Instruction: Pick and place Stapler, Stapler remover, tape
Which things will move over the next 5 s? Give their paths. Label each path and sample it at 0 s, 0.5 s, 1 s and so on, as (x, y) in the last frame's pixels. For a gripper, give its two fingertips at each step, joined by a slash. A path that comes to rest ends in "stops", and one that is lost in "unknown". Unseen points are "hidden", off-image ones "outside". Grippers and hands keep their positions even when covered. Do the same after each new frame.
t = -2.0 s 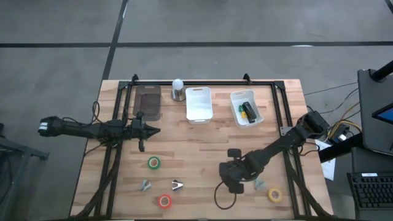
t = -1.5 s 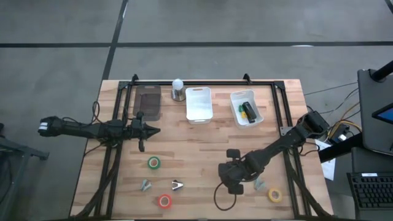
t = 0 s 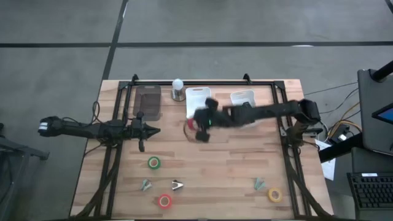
red tape roll: (192, 124) (193, 114) (194, 105) (196, 99) (198, 102) (201, 108) stops
robot's right gripper: (195, 120)/(195, 118) (199, 93)/(199, 92) (198, 94)/(199, 93) (199, 97)/(200, 96) (202, 100)/(203, 99) (204, 109)/(205, 108) (202, 109)/(205, 106) (201, 111)/(204, 106) (220, 146)/(220, 139) (243, 170)/(244, 164) (269, 183)/(271, 178)

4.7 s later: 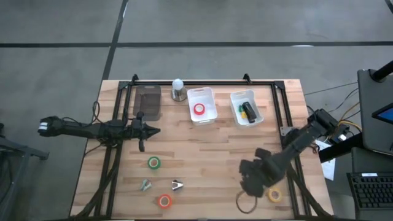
yellow tape roll: (274, 195) (274, 195) (274, 195) (274, 195) (273, 195) (269, 192) (256, 183) (241, 172) (224, 156) (209, 134) (199, 105)
robot's right gripper: (253, 176)/(254, 171) (274, 191)/(276, 185) (276, 194)/(278, 187) (275, 191)/(277, 185) (275, 190)/(276, 189) (276, 188)/(276, 186) (259, 178)/(260, 177) (244, 168)/(245, 166) (225, 152)/(225, 150) (211, 130)/(211, 128) (202, 100)/(202, 99)

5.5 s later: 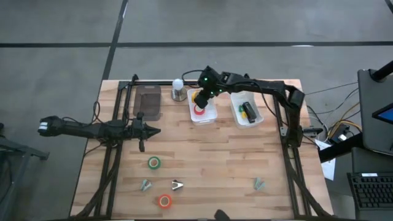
mint green staple remover: (259, 184) (259, 184) (259, 184) (259, 184) (259, 184) hidden hidden hidden hidden hidden (237, 171)
robot's right gripper: (198, 97)/(199, 96) (201, 101)/(202, 100) (202, 104)/(204, 101) (208, 112)/(211, 107) (234, 147)/(234, 142) (257, 173)/(257, 169) (261, 185)/(261, 182) (265, 189)/(264, 185) (264, 185)/(264, 183) (262, 185)/(262, 185) (245, 176)/(245, 176)

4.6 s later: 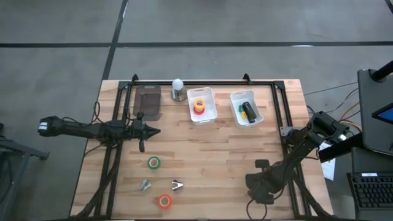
mint green staple remover: hidden (237, 171) (223, 164) (206, 155) (199, 147) stops
robot's left gripper: (160, 131)/(160, 131) (160, 131)/(160, 131) (160, 130)/(160, 130) (155, 123)/(155, 123) (169, 126)/(169, 130) (187, 138)/(186, 146) (193, 140)/(192, 146) (189, 138)/(188, 144) (191, 136)/(191, 142) (192, 137)/(191, 143) (192, 140)/(191, 141)
robot's right gripper: (260, 184)/(260, 184) (241, 174)/(241, 174) (227, 168)/(227, 168) (209, 159)/(209, 159) (202, 152)/(202, 152) (200, 148)/(200, 148) stops

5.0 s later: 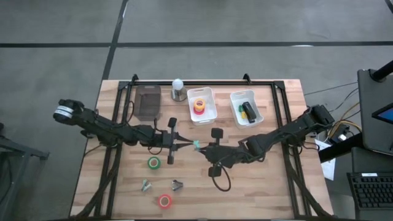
mint green staple remover: (196, 145) (197, 143) (197, 140) (195, 133) (171, 111) (150, 97) hidden hidden hidden (145, 114) (145, 114)
robot's left gripper: (192, 140)/(191, 141) (191, 141)/(191, 141) (191, 137)/(191, 137) (189, 132)/(189, 132) (170, 112)/(170, 112) (144, 98)/(144, 98) (145, 99)/(145, 99) (148, 100)/(151, 101) (165, 126)/(166, 130) (156, 152)/(156, 157) (155, 152)/(155, 157)
robot's right gripper: (199, 149)/(199, 149) (199, 150)/(199, 149) (199, 154)/(200, 144) (204, 151)/(207, 140) (210, 151)/(213, 141) (209, 152)/(212, 142) (209, 152)/(212, 142) (209, 152)/(212, 142) (209, 152)/(213, 143) (211, 153)/(212, 148) (215, 144)/(215, 144)

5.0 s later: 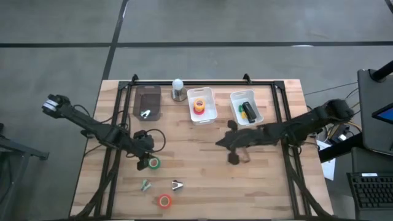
green tape roll: (154, 163) (154, 163) (154, 163) (154, 163) (164, 149) (181, 124) (197, 114) (207, 111) stops
robot's left gripper: (155, 152)/(155, 157) (152, 156)/(153, 161) (153, 156)/(154, 161) (156, 157)/(156, 159) (164, 144)/(164, 146) (179, 118)/(180, 120) (198, 99)/(199, 101) (204, 105)/(205, 106) (206, 108)/(207, 110) stops
robot's right gripper: (215, 144)/(215, 144) (236, 138)/(236, 138) (243, 141)/(243, 141) stops

